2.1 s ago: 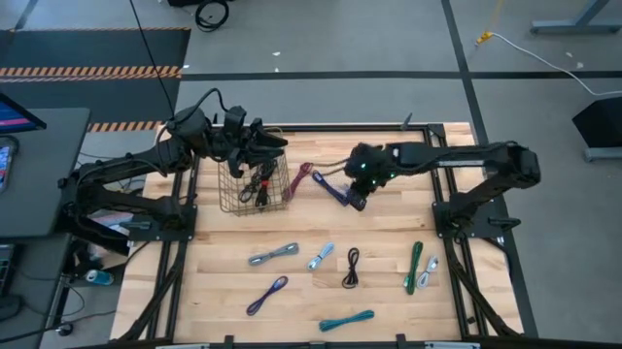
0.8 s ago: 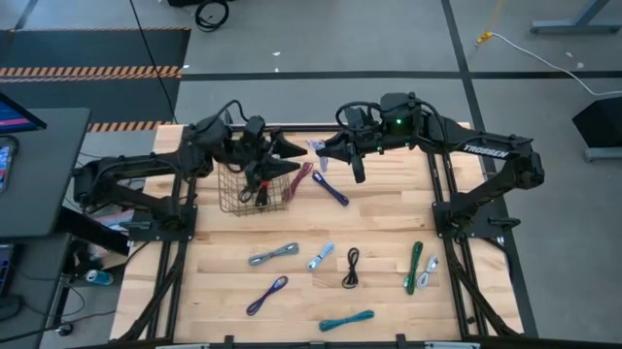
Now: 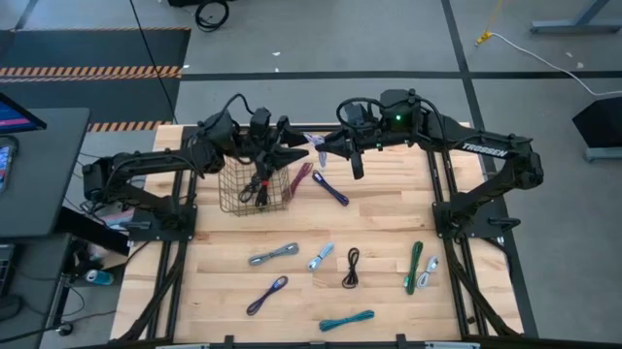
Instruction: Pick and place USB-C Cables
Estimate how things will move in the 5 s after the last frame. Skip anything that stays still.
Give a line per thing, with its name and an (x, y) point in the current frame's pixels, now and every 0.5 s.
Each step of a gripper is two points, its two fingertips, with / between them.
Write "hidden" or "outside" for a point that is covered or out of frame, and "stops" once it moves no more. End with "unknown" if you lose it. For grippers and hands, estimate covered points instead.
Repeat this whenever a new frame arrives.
lavender coiled cable: (319, 146) (317, 144) (304, 152) (305, 151) (305, 152) (300, 158) (267, 176) (250, 188) (255, 190) stops
robot's left gripper: (314, 139)/(308, 152) (313, 139)/(308, 153) (314, 141)/(309, 154) (313, 146)/(312, 149) (313, 145)/(313, 146) (315, 152)/(315, 154) (273, 156)/(275, 157) (251, 165)/(252, 166) (248, 164)/(257, 167) (265, 154)/(275, 159) (265, 154)/(275, 159)
robot's right gripper: (316, 147)/(315, 145) (314, 143)/(314, 140) (302, 151)/(302, 149) (304, 149)/(304, 147) (303, 157)/(302, 144) (326, 149)/(324, 132) (340, 144)/(338, 126) (339, 147)/(337, 129) (339, 148)/(338, 130) (343, 159)/(343, 142) (343, 183)/(346, 169)

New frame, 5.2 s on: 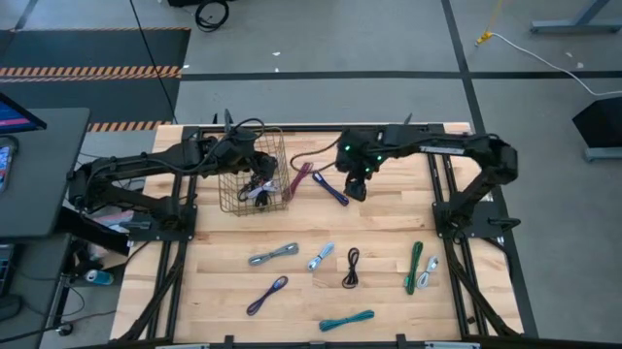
navy blue coiled cable: (330, 188) (330, 188) (330, 188) (330, 188) (330, 189) (324, 183) (309, 170) (293, 148) (270, 134) (253, 146) (253, 165)
robot's left gripper: (265, 154)/(275, 159) (264, 154)/(275, 159) (265, 156)/(276, 161) (265, 156)/(276, 161) (265, 156)/(276, 161) (265, 156)/(276, 161) (266, 156)/(276, 161) (261, 126)/(266, 133) (227, 121)/(230, 130) (231, 125)/(235, 134) (231, 125)/(235, 134)
robot's right gripper: (344, 194)/(347, 182) (338, 203)/(341, 191) (334, 202)/(338, 190) (336, 198)/(341, 187) (344, 204)/(349, 193) (346, 202)/(347, 201) (332, 190)/(332, 189) (305, 169)/(306, 168) (273, 144)/(273, 144) (253, 167)/(254, 166) (263, 174)/(264, 173)

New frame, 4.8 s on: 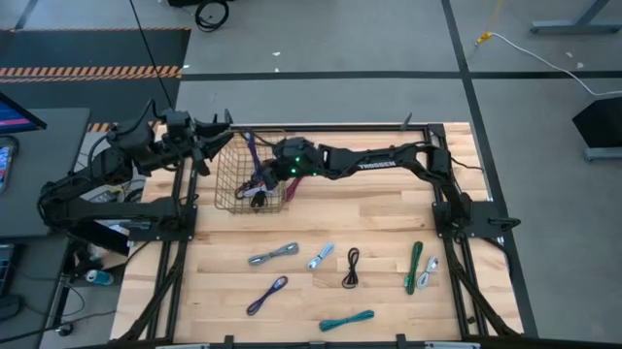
navy blue coiled cable: (255, 157) (251, 176) (248, 187) stops
robot's left gripper: (231, 125)/(235, 134) (231, 125)/(235, 134) (231, 125)/(235, 134) (233, 133)/(238, 141) (252, 151)/(261, 156) (251, 133)/(259, 140) (252, 136)/(260, 143) (257, 150)/(265, 155) (259, 165)/(267, 171) (259, 146)/(267, 152) (252, 139)/(260, 146)
robot's right gripper: (259, 170)/(259, 170) (260, 179)/(261, 177) (254, 176)/(258, 172) (285, 148)/(288, 143) (317, 135)/(320, 129) (321, 144)/(324, 137) (339, 166)/(341, 159) (334, 192)/(336, 185) (327, 188)/(328, 181) (326, 168)/(327, 162) (317, 177)/(318, 171)

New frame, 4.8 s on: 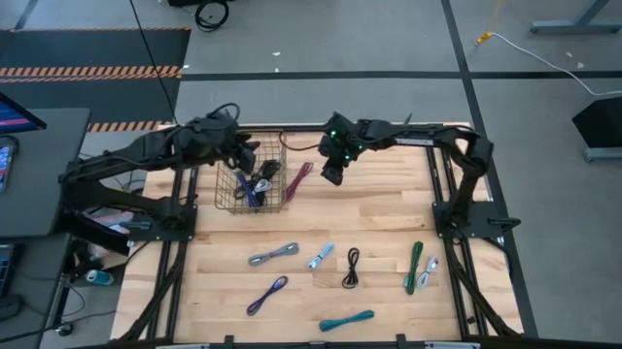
robot's left gripper: (253, 137)/(261, 143) (252, 140)/(260, 148) (252, 141)/(260, 149) (252, 141)/(259, 149) (252, 141)/(259, 149) (248, 140)/(256, 147) (234, 150)/(243, 156) (243, 196)/(251, 203) (249, 204)/(254, 213) stops
robot's right gripper: (321, 175)/(323, 170) (309, 168)/(310, 163) (316, 165)/(318, 161) (314, 165)/(316, 161) (315, 164)/(317, 160) (315, 144)/(315, 144) (315, 168)/(315, 168) (327, 157)/(327, 157) (348, 137)/(348, 137) stops

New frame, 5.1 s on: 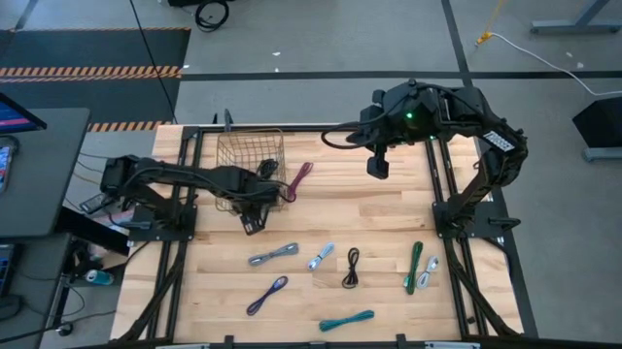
navy blue coiled cable: hidden hidden hidden (304, 175) hidden hidden hidden (347, 195) (347, 194) hidden (348, 193)
gold wire basket: (252, 173) (254, 165) (256, 157) (299, 163) (341, 173) (360, 181) (364, 186) stops
black coiled cable: (257, 179) (256, 171) (256, 162) (297, 165) (338, 174) (356, 182) (359, 188) stops
black cable with red tie: (261, 187) (263, 178) (264, 169) (304, 174) (342, 184) (358, 193) (360, 199) (362, 205) stops
robot's left gripper: (248, 206)/(252, 216) (253, 205)/(253, 206) (269, 191)/(270, 191) (298, 192)/(298, 192) (346, 201)/(346, 201) (342, 220)/(342, 220) (342, 229)/(342, 229) (343, 230)/(343, 230) (345, 229)/(345, 229) (354, 219)/(351, 227) (353, 186)/(352, 195)
robot's right gripper: (347, 141)/(347, 141) (347, 142)/(347, 142) (346, 140)/(346, 140) (349, 127)/(349, 127) (393, 96)/(393, 96) (390, 101)/(390, 101) (382, 106)/(382, 106) (376, 109)/(376, 109) stops

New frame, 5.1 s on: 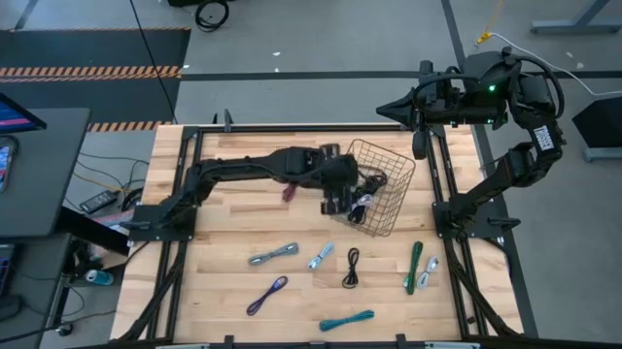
maroon coiled cable: (298, 181) (298, 181) (298, 181) (298, 181) (298, 181) (298, 182) (297, 180) (303, 169) (330, 166) (358, 181) (360, 194)
robot's left gripper: (342, 176)/(343, 185) (299, 172)/(303, 179) (285, 191)/(289, 197) (291, 185)/(295, 191) (293, 182)/(297, 188) (293, 183)/(298, 188) (292, 187)/(295, 190) (297, 171)/(297, 172) (335, 167)/(335, 168) (354, 183)/(354, 184) (358, 198)/(358, 199)
robot's right gripper: (376, 112)/(376, 112) (377, 115)/(377, 115) (379, 125)/(379, 125) (379, 130)/(379, 129) (379, 130)/(379, 130) (379, 133)/(379, 133) (379, 134)/(379, 134) (379, 134)/(379, 134) (379, 133)/(379, 133) stops

